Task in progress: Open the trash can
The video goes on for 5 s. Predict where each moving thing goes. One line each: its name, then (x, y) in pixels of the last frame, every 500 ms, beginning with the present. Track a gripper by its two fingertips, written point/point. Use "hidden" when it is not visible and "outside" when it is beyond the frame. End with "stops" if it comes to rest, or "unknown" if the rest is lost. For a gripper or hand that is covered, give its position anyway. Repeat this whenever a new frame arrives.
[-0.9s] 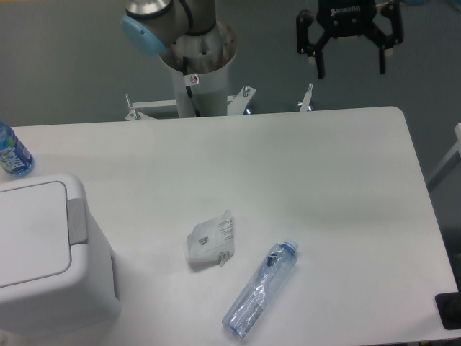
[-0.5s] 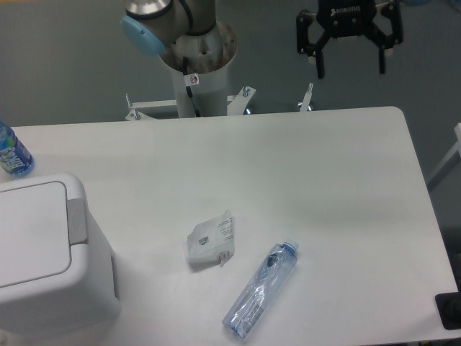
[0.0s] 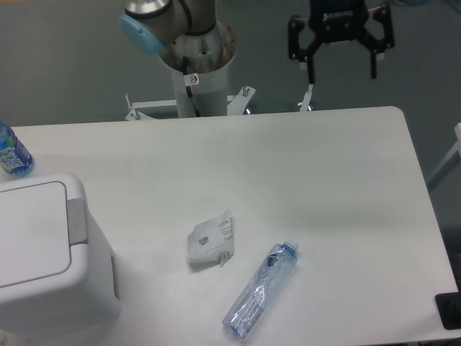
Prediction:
clear plastic bottle: (261, 290) (247, 265) (242, 254) (247, 257) (250, 259) stops
gripper: (378, 72)/(321, 78) (327, 105)/(269, 115) (260, 152)/(202, 159) (190, 197)/(131, 200) (157, 213)/(98, 214) (144, 218)/(84, 218) (140, 221)/(81, 221) (140, 222)/(82, 221) (141, 224)/(82, 223) (166, 219)/(102, 222) (259, 175)/(202, 186)

